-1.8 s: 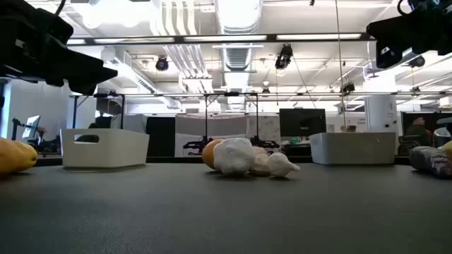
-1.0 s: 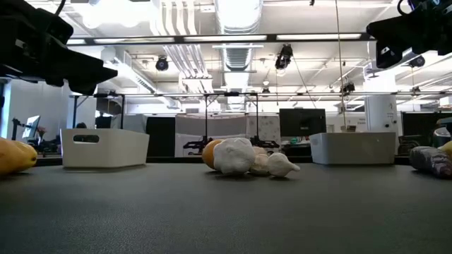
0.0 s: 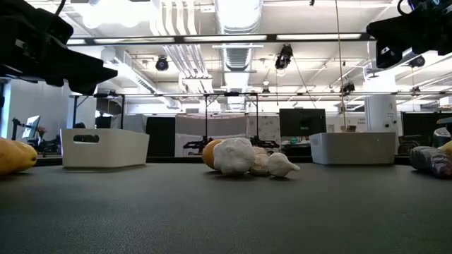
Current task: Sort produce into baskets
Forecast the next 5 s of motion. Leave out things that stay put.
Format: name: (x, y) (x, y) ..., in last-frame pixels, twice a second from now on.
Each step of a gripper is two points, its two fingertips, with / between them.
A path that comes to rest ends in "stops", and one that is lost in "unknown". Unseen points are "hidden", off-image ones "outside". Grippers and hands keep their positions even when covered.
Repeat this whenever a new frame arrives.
purple sweet potato: (433, 162) (433, 162) (433, 162) (433, 162) (433, 162) (433, 162) (433, 162) (430, 161) (406, 159) (381, 142) (358, 121)
right gripper: (367, 30)/(368, 27) (366, 27)/(367, 23) (365, 23)/(366, 19) (371, 22)/(370, 14) (402, 57)/(407, 42) (416, 113)/(449, 107) (413, 146)/(451, 149) (409, 160)/(450, 170) (395, 158)/(423, 167) (371, 142)/(388, 148) (347, 124)/(353, 126)

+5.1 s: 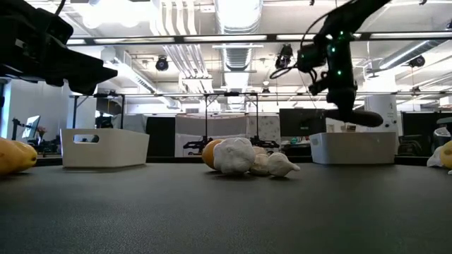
right gripper: (342, 120)/(346, 122) (340, 121)/(344, 122) (340, 110)/(345, 111) (341, 100)/(346, 101) (360, 85)/(365, 84) outside outside outside outside outside outside

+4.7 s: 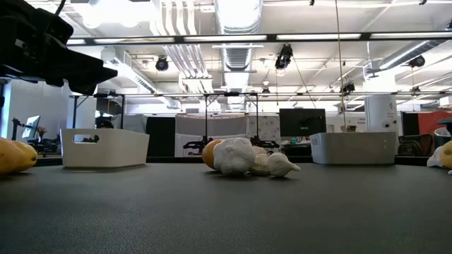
dark oblong vegetable: hidden hidden hidden (343, 32) (336, 80) (330, 119) (329, 123) hidden hidden hidden hidden
right gripper: outside outside outside (333, 46)/(338, 47) (330, 96)/(336, 97) (327, 137)/(334, 138) (322, 129)/(334, 131) (337, 85)/(352, 87) (419, 94)/(451, 86) outside outside

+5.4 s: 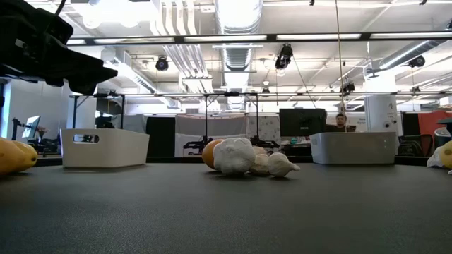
dark cucumber: hidden hidden hidden hidden hidden hidden hidden (345, 68) (345, 105) (346, 121) hidden
right gripper: outside outside outside outside outside outside outside (338, 99)/(346, 105) (337, 134)/(344, 135) (339, 139)/(353, 141) (350, 106)/(365, 109)

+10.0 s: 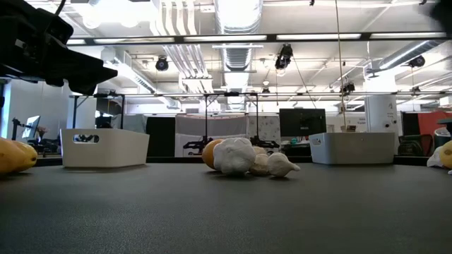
yellow lemon: hidden (244, 104) (232, 127) (219, 152) hidden hidden hidden hidden hidden hidden hidden
deep yellow lemon: (451, 154) (451, 154) (451, 154) (451, 154) (451, 154) (451, 154) (451, 154) (451, 154) (410, 144) (317, 118) (268, 99)
right gripper: outside (241, 115)/(239, 119) (229, 137)/(232, 141) (216, 153)/(226, 157) (287, 131)/(294, 131) (371, 125)/(373, 125) (429, 141)/(430, 145) (451, 153)/(451, 159) (410, 145)/(411, 149) (315, 114)/(315, 116) (269, 92)/(265, 89)

